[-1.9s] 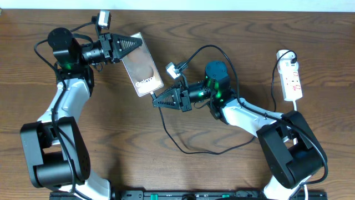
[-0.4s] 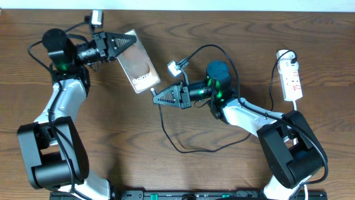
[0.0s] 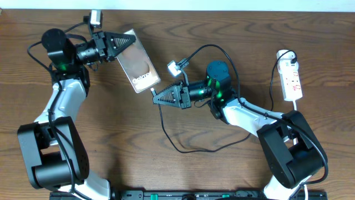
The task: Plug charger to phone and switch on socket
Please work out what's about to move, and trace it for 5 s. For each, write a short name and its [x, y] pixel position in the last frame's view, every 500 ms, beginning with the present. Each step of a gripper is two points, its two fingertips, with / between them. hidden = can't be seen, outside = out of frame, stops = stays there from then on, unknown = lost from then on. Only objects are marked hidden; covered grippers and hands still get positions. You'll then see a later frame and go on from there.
Galaxy smartphone: [136, 61] [139, 62] [140, 63] [140, 63] [141, 64] [141, 66] [141, 67] [135, 66] [131, 65] [134, 74] [140, 90]
black charger cable: [235, 143] [235, 143] [235, 143] [235, 143] [235, 143] [236, 143] [236, 143] [232, 142] [229, 142] [235, 145] [245, 151]
robot's left gripper: [135, 39]/[135, 38] [139, 40]/[139, 40] [141, 41]/[141, 40] [142, 41]/[142, 41] [142, 41]/[142, 41] [141, 40]/[141, 40] [144, 45]/[144, 45] [134, 43]/[134, 43] [130, 43]/[130, 42] [131, 48]/[131, 48] [137, 74]/[137, 74]
robot's right gripper: [154, 100]/[154, 100] [155, 100]/[155, 100] [155, 100]/[155, 100] [155, 100]/[155, 100] [154, 98]/[154, 98] [154, 96]/[154, 96] [156, 88]/[159, 87] [164, 84]/[167, 84] [187, 93]/[198, 101] [216, 91]/[238, 95] [226, 92]/[250, 97]

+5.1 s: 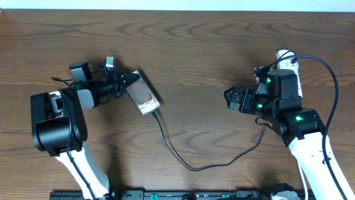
Galaxy smartphone: [141, 93] [141, 97] [141, 101] [142, 103] [142, 105] [142, 106] [142, 107] stops
black charger cable: [247, 152] [248, 153] [248, 154] [249, 155] [249, 156] [250, 157] [250, 158] stops
robot's left gripper: [138, 77]/[138, 76] [135, 86]/[136, 85] [135, 89]/[135, 88] [134, 90]/[136, 84] [134, 93]/[136, 86] [133, 98]/[136, 88] [133, 102]/[137, 91] [133, 102]/[137, 90] [133, 105]/[137, 93] stops

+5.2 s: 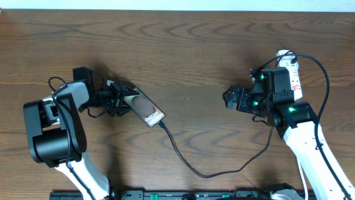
robot's left gripper: [133, 108]/[138, 95] [134, 110]/[138, 98] [134, 110]/[137, 101] [133, 110]/[138, 98] [133, 110]/[138, 97] [130, 112]/[137, 98] [122, 115]/[131, 101] [102, 115]/[117, 103] [97, 97]/[123, 90] stops
robot's right gripper: [224, 94]/[248, 100] [224, 94]/[248, 100] [224, 94]/[248, 100] [224, 94]/[248, 100] [224, 94]/[248, 100] [224, 94]/[248, 100] [224, 94]/[248, 100] [224, 94]/[248, 99] [224, 94]/[248, 99] [222, 96]/[245, 100] [277, 72]/[302, 80]

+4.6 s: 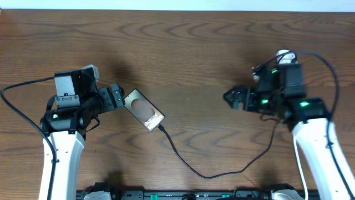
robot's right gripper: [226, 95]/[248, 99] [290, 71]/[314, 80] [296, 74]/[315, 81] [294, 72]/[313, 78] [284, 69]/[302, 74] [283, 68]/[300, 72] [280, 68]/[296, 72] [278, 66]/[294, 70] [277, 67]/[293, 71] [276, 68]/[292, 72] [265, 74]/[277, 81]

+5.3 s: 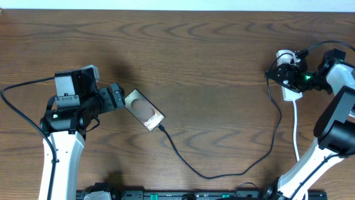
robot's left gripper: [96, 97]/[123, 90] [96, 97]/[123, 90] [96, 97]/[123, 90] [96, 97]/[123, 90] [96, 97]/[123, 90] [96, 97]/[123, 90] [96, 97]/[123, 90] [97, 97]/[124, 90] [95, 95]/[122, 89] [94, 102]/[123, 103] [96, 113]/[126, 115]
robot's right gripper: [267, 74]/[278, 82] [270, 75]/[282, 85] [291, 76]/[311, 88] [305, 65]/[328, 80] [306, 57]/[331, 70] [302, 53]/[334, 61] stops

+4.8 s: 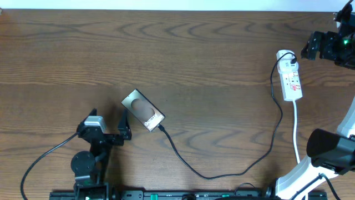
robot's right gripper: [303, 54]/[335, 61] [303, 54]/[335, 61] [303, 54]/[335, 61] [303, 54]/[335, 61] [303, 54]/[335, 61] [302, 32]/[334, 36] [264, 63]/[294, 55] [260, 93]/[293, 83] [257, 112]/[289, 106] [257, 115]/[289, 111] [256, 115]/[287, 111]

